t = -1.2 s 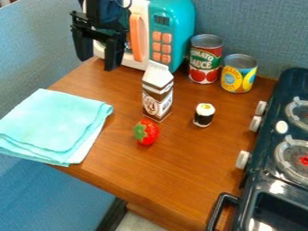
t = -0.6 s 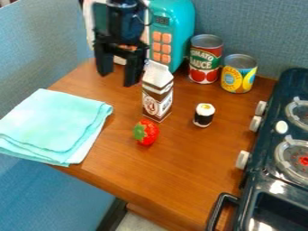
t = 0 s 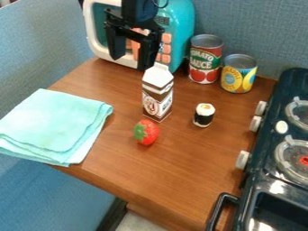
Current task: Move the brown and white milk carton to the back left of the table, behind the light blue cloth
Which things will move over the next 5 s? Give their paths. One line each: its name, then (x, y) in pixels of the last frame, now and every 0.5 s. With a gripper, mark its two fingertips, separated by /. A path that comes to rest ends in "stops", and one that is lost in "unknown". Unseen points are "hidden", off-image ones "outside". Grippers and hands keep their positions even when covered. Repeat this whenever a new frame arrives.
brown and white milk carton: (157, 92) (157, 92) (157, 92) (158, 92) (159, 92) (160, 92) (145, 85) (107, 65) (86, 56) (85, 58) (90, 62)
black robot gripper: (117, 58)/(144, 69) (127, 55)/(153, 66) (134, 62)/(159, 72) (138, 67)/(163, 76) (141, 71)/(165, 80) (145, 75)/(168, 84) (129, 68)/(152, 77) (89, 48)/(112, 56) (69, 41)/(91, 47) (69, 43)/(90, 50) (74, 48)/(95, 54)

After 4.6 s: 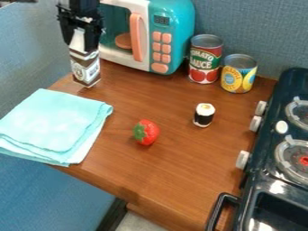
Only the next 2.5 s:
brown and white milk carton: (85, 59) (91, 63) stops
black robot gripper: (69, 44)/(90, 51) (75, 50)/(96, 55) (77, 49)/(98, 55) (68, 43)/(90, 50) (75, 46)/(96, 55) (85, 50)/(106, 62)

